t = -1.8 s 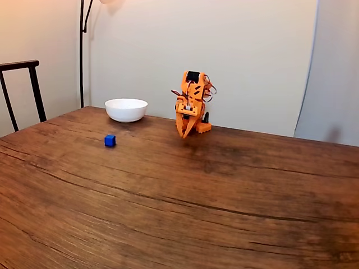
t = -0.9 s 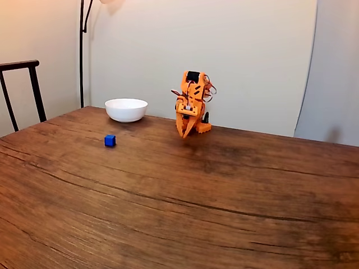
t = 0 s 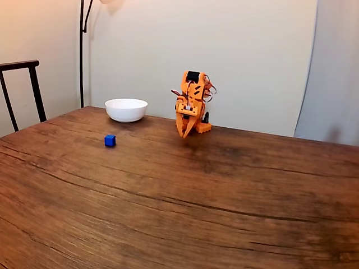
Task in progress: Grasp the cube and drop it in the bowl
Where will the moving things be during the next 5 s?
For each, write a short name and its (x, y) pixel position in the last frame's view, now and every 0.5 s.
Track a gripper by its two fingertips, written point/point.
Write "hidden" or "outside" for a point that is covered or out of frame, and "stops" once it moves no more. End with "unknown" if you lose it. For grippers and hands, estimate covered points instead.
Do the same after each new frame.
gripper: (182, 135)/(182, 135) (181, 131)/(181, 131) (175, 96)/(175, 96) (162, 70)/(162, 70) (142, 56)/(142, 56) (119, 64)/(119, 64) (104, 80)/(104, 80) (101, 104)/(102, 104) (103, 117)/(109, 117) (110, 134)/(117, 129) (109, 143)/(116, 136)

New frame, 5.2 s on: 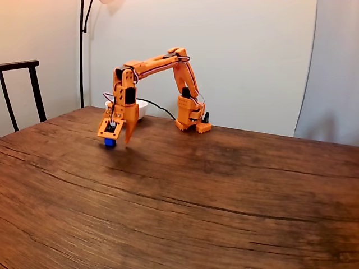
blue cube: (110, 141) (110, 141) (116, 141) (120, 141) (118, 123) (111, 94) (116, 84) (128, 86) (134, 89) hidden hidden
gripper: (110, 146)/(118, 139) (111, 151)/(117, 145) (108, 151)/(110, 149) (109, 151)/(112, 149) (104, 137)/(107, 136) (98, 107)/(102, 107) (106, 78)/(110, 80) (125, 77)/(130, 80) (122, 85)/(126, 88) (120, 86)/(132, 94) (127, 76)/(132, 80)

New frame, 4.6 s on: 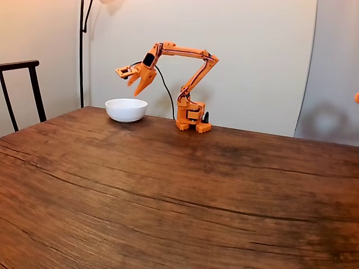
gripper: (122, 87)/(134, 94) (130, 75)/(133, 77) (158, 71)/(157, 72) (181, 82)/(181, 82) (184, 103)/(184, 103) (182, 126)/(182, 126) (183, 133)/(183, 133) stops

